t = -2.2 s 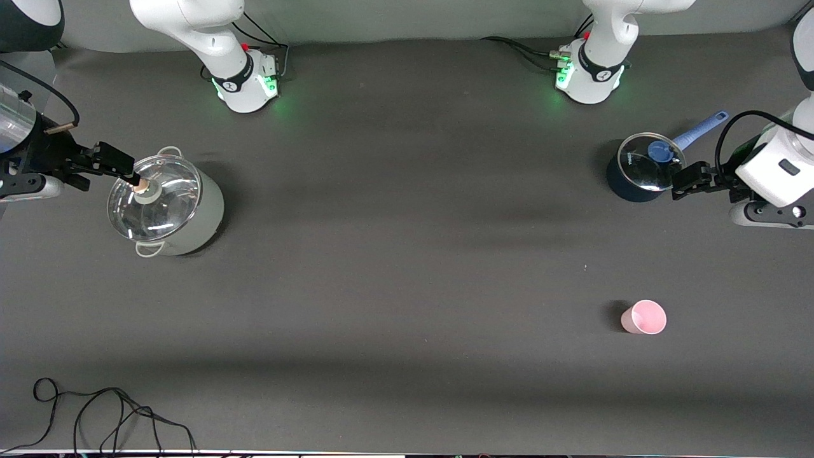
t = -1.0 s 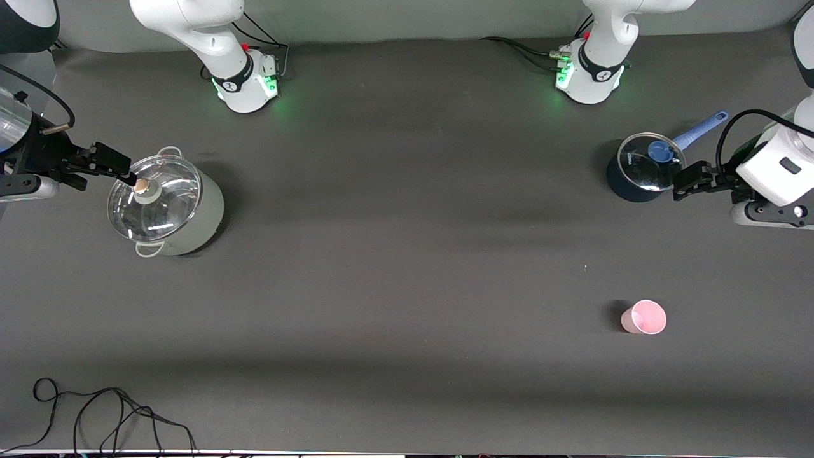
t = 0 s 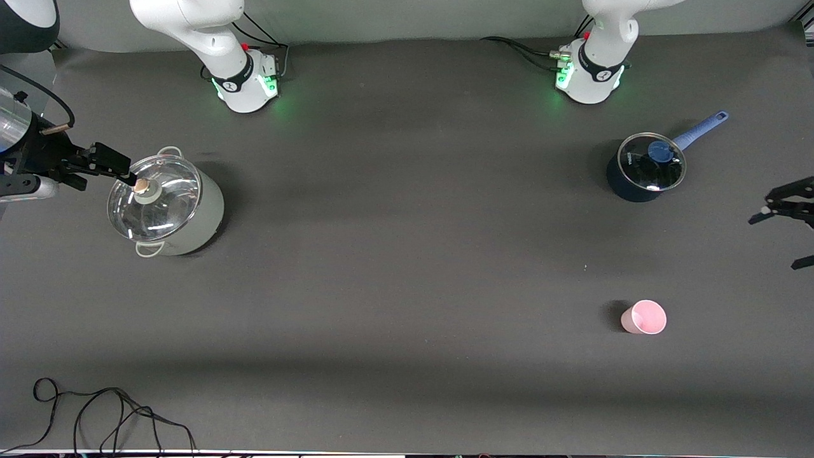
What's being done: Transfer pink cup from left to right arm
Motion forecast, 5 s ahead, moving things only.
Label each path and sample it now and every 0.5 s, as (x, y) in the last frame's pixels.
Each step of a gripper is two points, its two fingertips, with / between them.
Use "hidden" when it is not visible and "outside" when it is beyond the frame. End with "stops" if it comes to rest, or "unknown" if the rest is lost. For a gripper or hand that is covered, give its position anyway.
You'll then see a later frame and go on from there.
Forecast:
pink cup: (644, 318) (644, 318) (644, 318) (644, 318) (644, 318) (644, 318) (644, 318) (641, 318) (601, 307) (490, 242) (437, 200)
robot's left gripper: (750, 223)/(790, 264) (746, 245)/(769, 286) (702, 268)/(719, 307) (668, 285)/(687, 319) (650, 293)/(671, 325) (629, 302)/(650, 334) (620, 313)/(636, 336) (621, 316)/(636, 338) (579, 310)/(598, 333) (472, 245)/(492, 269) (418, 199)/(436, 225)
robot's right gripper: (88, 186)/(133, 182) (86, 186)/(132, 182) (83, 186)/(128, 183) (84, 186)/(129, 182) (84, 186)/(129, 182) (84, 186)/(129, 182) (84, 186)/(129, 182) (84, 186)/(129, 182) (84, 186)/(129, 182) (90, 183)/(132, 184) (127, 162)/(154, 182)

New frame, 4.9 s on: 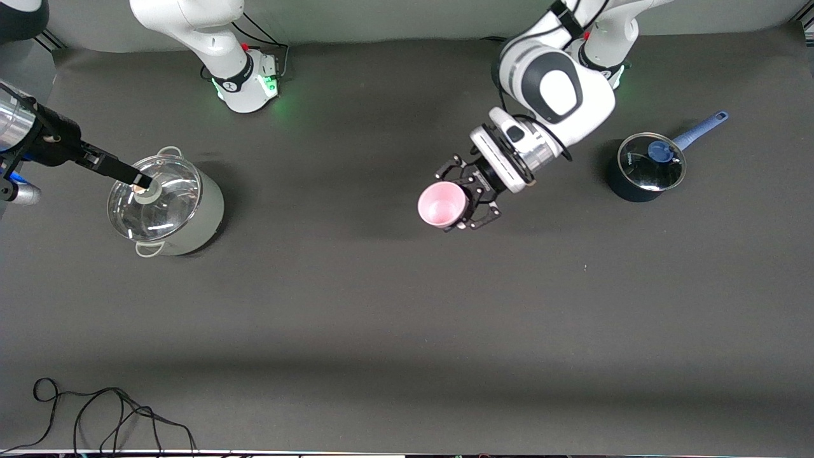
pink cup: (441, 204) (424, 191) (422, 191) (422, 191) (422, 191) (422, 191) (421, 191) (419, 190) (416, 190) (411, 194) (355, 206)
robot's left gripper: (426, 205)/(444, 230) (408, 192)/(426, 218) (406, 191)/(425, 217) (406, 191)/(425, 217) (407, 191)/(426, 217) (407, 192)/(426, 217) (407, 192)/(426, 217) (405, 190)/(424, 215) (404, 189)/(424, 216) (409, 188)/(438, 225) (448, 219)/(480, 249)
robot's right gripper: (116, 168)/(148, 183) (189, 138)/(204, 170) (285, 136)/(294, 179) (358, 165)/(365, 210) (386, 160)/(404, 198) (390, 159)/(413, 194) (393, 163)/(419, 194) (406, 178)/(412, 185) (408, 181)/(410, 183) (406, 183)/(407, 185) (359, 209)/(360, 210)

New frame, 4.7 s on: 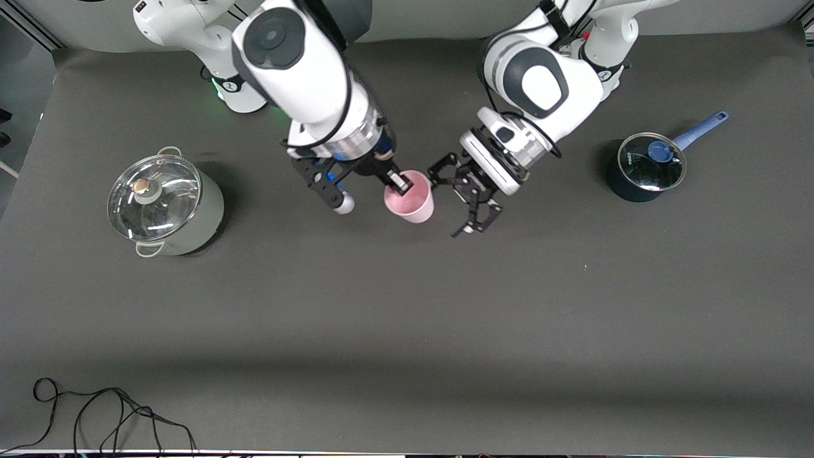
pink cup: (410, 197) (309, 213) (177, 195) (149, 211) (172, 235) (203, 253) (218, 262) (227, 264) stops
robot's left gripper: (423, 201)/(453, 236) (472, 238)/(507, 265) (500, 256)/(537, 280) (499, 256)/(536, 279) (517, 271)/(556, 290) (538, 294)/(571, 304) (547, 304)/(569, 313) (570, 267)/(598, 276) (639, 218)/(679, 226) (670, 187)/(717, 193) (674, 182)/(723, 188)
robot's right gripper: (399, 190)/(400, 192) (301, 210)/(303, 211) (162, 197)/(164, 197) (123, 210)/(125, 210) (164, 241)/(166, 241) (196, 254)/(198, 254) (207, 263)/(209, 264) (217, 265)/(218, 265) (210, 265)/(224, 266) (187, 265)/(220, 267) (126, 236)/(165, 236)

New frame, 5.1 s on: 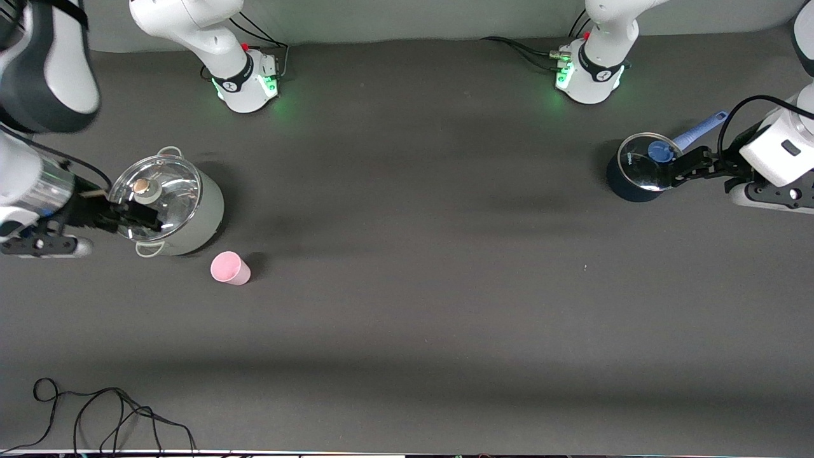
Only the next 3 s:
robot's left gripper: (674, 182)/(724, 189) (660, 196)/(710, 200) (665, 197)/(715, 200) (667, 198)/(717, 201) (694, 179)/(751, 183) (688, 180)/(743, 180) (686, 180)/(740, 179)
robot's right gripper: (117, 226)/(158, 226) (72, 168)/(119, 170) (75, 172)/(122, 174) (75, 172)/(122, 174) (78, 172)/(126, 174) (74, 170)/(121, 172) (81, 165)/(128, 166)

